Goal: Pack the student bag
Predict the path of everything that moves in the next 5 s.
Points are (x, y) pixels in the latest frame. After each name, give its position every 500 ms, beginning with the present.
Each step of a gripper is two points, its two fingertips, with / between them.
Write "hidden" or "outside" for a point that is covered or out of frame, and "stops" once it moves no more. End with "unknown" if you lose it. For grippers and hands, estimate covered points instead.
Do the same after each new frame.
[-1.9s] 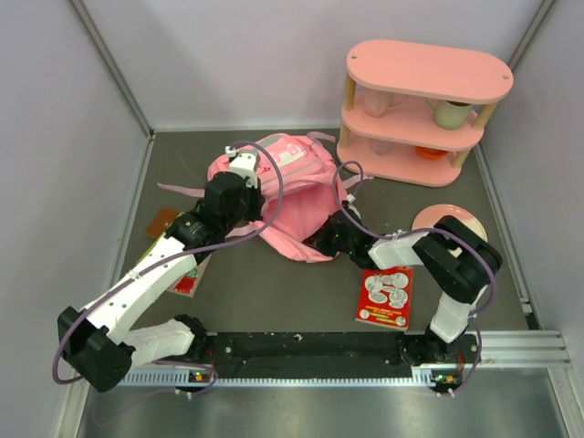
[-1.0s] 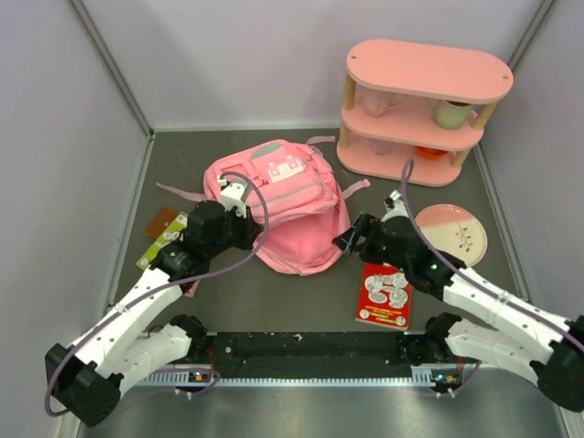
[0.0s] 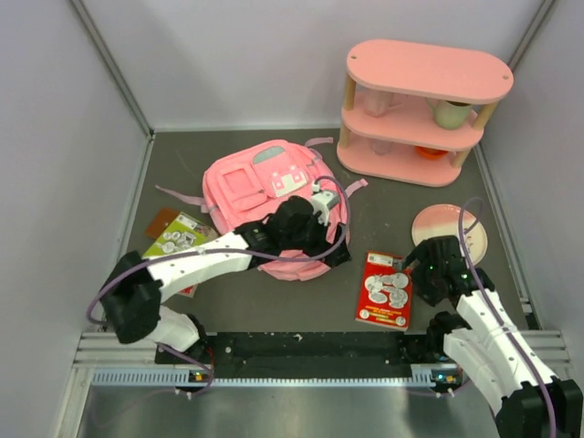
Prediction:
red book with white bubbles: (385, 291) (385, 291) (380, 289) (377, 287) (375, 286) (371, 271) (368, 251) (360, 234) (349, 233) (309, 214) (311, 210)
robot's left gripper: (327, 243)/(350, 256) (353, 268)/(374, 276) (355, 282)/(376, 288) (354, 279)/(375, 285) (353, 274)/(374, 280) (352, 271)/(373, 277) (340, 223)/(364, 231) (345, 208)/(360, 215) (354, 214)/(355, 215) (300, 198)/(303, 198) (303, 190)/(305, 189)
robot's right gripper: (397, 269)/(417, 291) (396, 276)/(415, 298) (392, 278)/(402, 290) (392, 282)/(398, 287) (389, 283)/(393, 286) (389, 281)/(389, 281) (395, 256)/(396, 256) (378, 235)/(378, 235) (369, 231)/(371, 232) (365, 234)/(378, 245) (331, 236)/(340, 247)

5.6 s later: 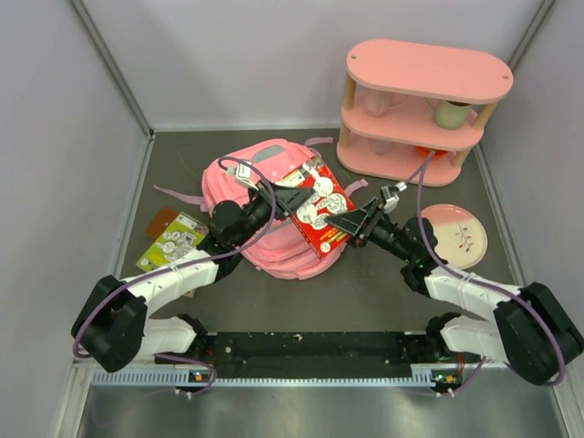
pink backpack: (276, 209) (276, 209) (276, 209) (276, 209) (276, 209) (276, 209) (278, 206) (283, 204) (287, 208) (290, 212) (290, 213)
red book with white bubbles: (319, 206) (327, 213) (360, 207) (376, 216) (384, 226) (384, 231) (383, 234) hidden hidden hidden hidden
robot's left gripper: (311, 189)/(312, 188) (297, 199)/(313, 194) (253, 218)/(281, 220) (277, 225)/(304, 240) (298, 240)/(317, 257) (305, 252)/(311, 258) (308, 232)/(308, 232) (303, 192)/(303, 192) (309, 196)/(309, 196) (316, 197)/(316, 197) (311, 196)/(311, 196)
robot's right gripper: (326, 218)/(326, 224) (334, 224)/(334, 225) (365, 216)/(367, 217) (380, 221)/(382, 222) (390, 238)/(392, 240) (389, 240)/(391, 241) (388, 242)/(390, 244) (355, 249)/(357, 250) (320, 228)/(321, 229) (291, 202)/(292, 204) (286, 195)/(296, 209)

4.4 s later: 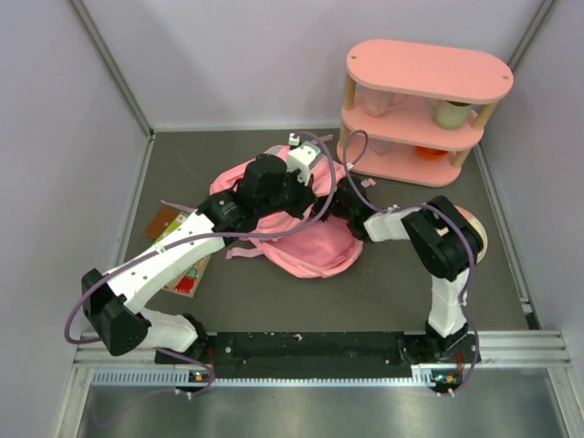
green book: (177, 250) (177, 250) (177, 250) (177, 250) (177, 250) (177, 250) (177, 250) (178, 251) (185, 256) stops
robot's left gripper: (316, 197)/(316, 197) (311, 195)/(311, 195) (311, 197)/(311, 197) (314, 199)/(314, 199) (292, 196)/(320, 207) (178, 194)/(207, 179) (148, 224)/(172, 203) (158, 240)/(183, 223) (176, 245)/(194, 228) (176, 247)/(194, 230) (157, 243)/(178, 226)
robot's right gripper: (291, 202)/(292, 204) (285, 195)/(294, 208) (299, 206)/(313, 222) (329, 230)/(346, 237) (354, 221)/(374, 227) (274, 246)/(295, 245) (217, 247)/(241, 245) (211, 261)/(236, 259) (203, 261)/(228, 259) stops

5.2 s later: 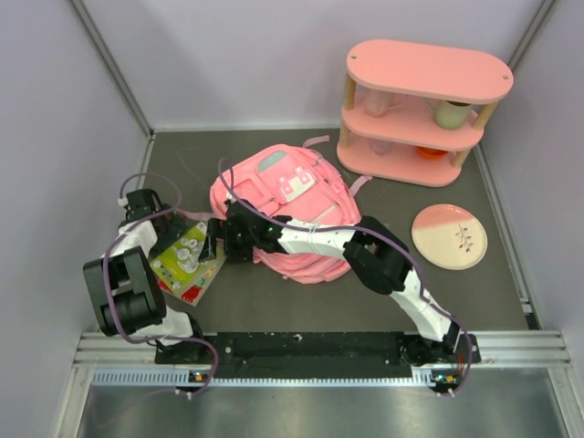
pink backpack: (287, 213) (292, 206) (297, 199) stops
green book: (187, 258) (201, 257) (214, 256) (218, 255) (221, 255) (235, 249) (258, 233) (275, 230) (280, 231) (280, 233) (279, 236)
robot's left gripper: (165, 249)/(185, 231) (178, 252)/(194, 235) (191, 257)/(205, 240) (194, 257)/(207, 240) (196, 257)/(208, 241) (176, 227)/(197, 211) (224, 207)/(240, 208) (241, 202)/(256, 207) (241, 200)/(255, 208) (259, 202)/(265, 210) (265, 202)/(266, 204)
robot's right gripper: (201, 261)/(225, 263) (206, 255)/(229, 259) (218, 240)/(241, 244) (219, 256)/(239, 259) (234, 258)/(235, 258) (244, 257)/(246, 257) (278, 236)/(279, 236) (291, 237)/(292, 237) (297, 238)/(298, 237) (292, 245)/(292, 244) (291, 237)/(293, 236)

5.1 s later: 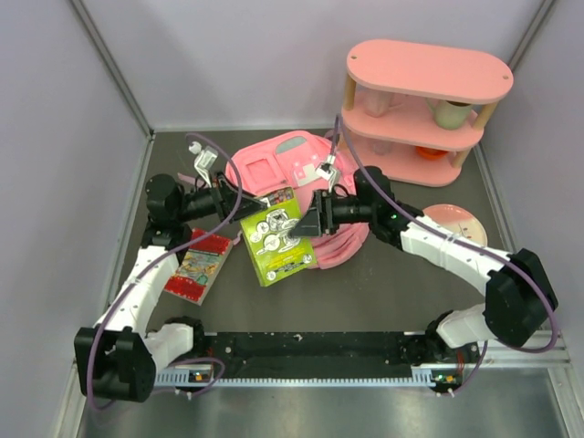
green book: (278, 236) (274, 213) (273, 203) (272, 199) (273, 200) (275, 203) (276, 205) (312, 206) (368, 209) (401, 213) (407, 216)
robot's left gripper: (264, 201)/(266, 204) (248, 186)/(251, 186) (242, 181)/(244, 180) (238, 180)/(241, 179) (239, 181)/(241, 180) (242, 183)/(244, 182) (244, 185)/(246, 184) (239, 182)/(254, 180) (259, 193)/(285, 199) (310, 208)/(335, 227) (315, 207)/(336, 226)
robot's right gripper: (289, 233)/(296, 231) (316, 244)/(333, 251) (319, 229)/(333, 236) (300, 234)/(313, 241) (292, 224)/(305, 232) (287, 203)/(288, 207) (290, 213)/(290, 218) (311, 213)/(313, 214) (379, 221)/(384, 223) (407, 223)/(413, 225) (420, 227)/(425, 229)

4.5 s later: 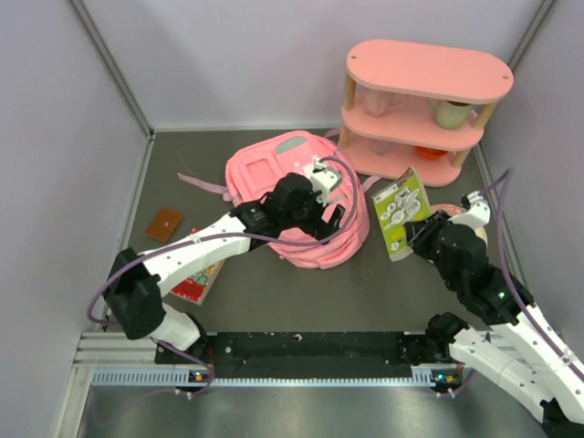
pink backpack: (297, 198) (297, 198) (297, 198) (298, 198) (298, 198) (298, 199) (298, 201) (299, 209) (301, 217) stops
green book: (404, 214) (407, 216) (410, 218) (412, 220) (409, 222) (388, 228) (339, 242) (321, 225) (307, 209) (308, 216) (308, 207)
robot's left gripper: (311, 208)/(336, 228) (316, 209)/(337, 228) (324, 231)/(338, 247) (327, 243)/(334, 251) (328, 241)/(328, 241) (314, 198)/(314, 198) (317, 197)/(317, 197) (317, 195)/(317, 195) (316, 198)/(316, 198) (317, 201)/(317, 201) (317, 203)/(317, 203)
robot's right gripper: (408, 223)/(413, 226) (420, 227)/(425, 229) (416, 228)/(422, 231) (416, 230)/(421, 233) (415, 231)/(420, 234) (398, 235)/(402, 237) (351, 247)/(354, 250) (329, 229)/(331, 232) (310, 208)/(313, 213) (308, 223)/(315, 235) (311, 224)/(313, 227)

